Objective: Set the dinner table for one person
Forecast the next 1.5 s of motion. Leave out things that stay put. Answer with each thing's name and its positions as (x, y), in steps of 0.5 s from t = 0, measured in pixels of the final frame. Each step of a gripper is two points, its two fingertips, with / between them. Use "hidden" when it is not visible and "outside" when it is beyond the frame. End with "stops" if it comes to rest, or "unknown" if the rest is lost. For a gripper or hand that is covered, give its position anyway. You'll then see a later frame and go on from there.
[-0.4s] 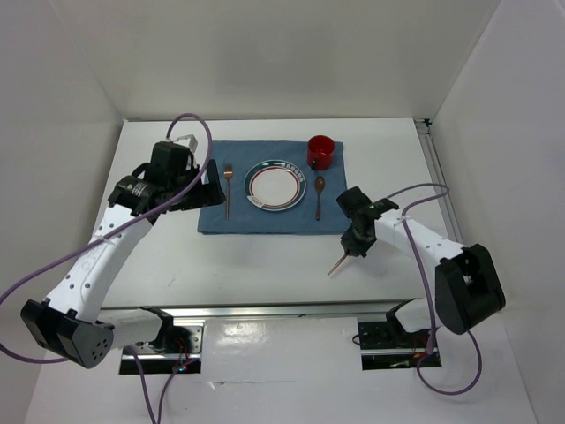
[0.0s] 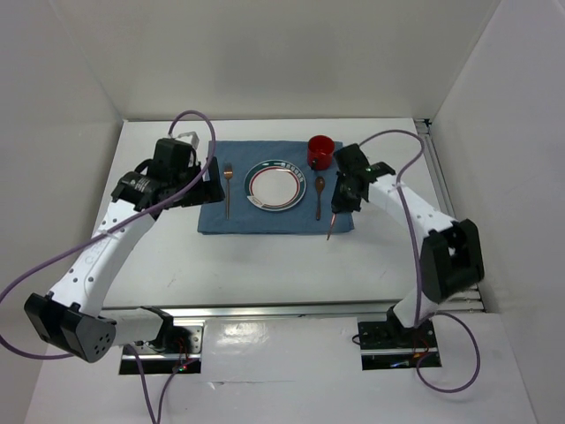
brown wooden knife: (335, 212) (335, 203) stops
robot's left gripper: (193, 198)/(223, 194) (193, 192)/(224, 188) (195, 193)/(225, 188) (193, 182)/(224, 178)
robot's right gripper: (336, 211)/(337, 211) (335, 200)/(336, 201) (328, 198)/(339, 200) (339, 164)/(366, 173)

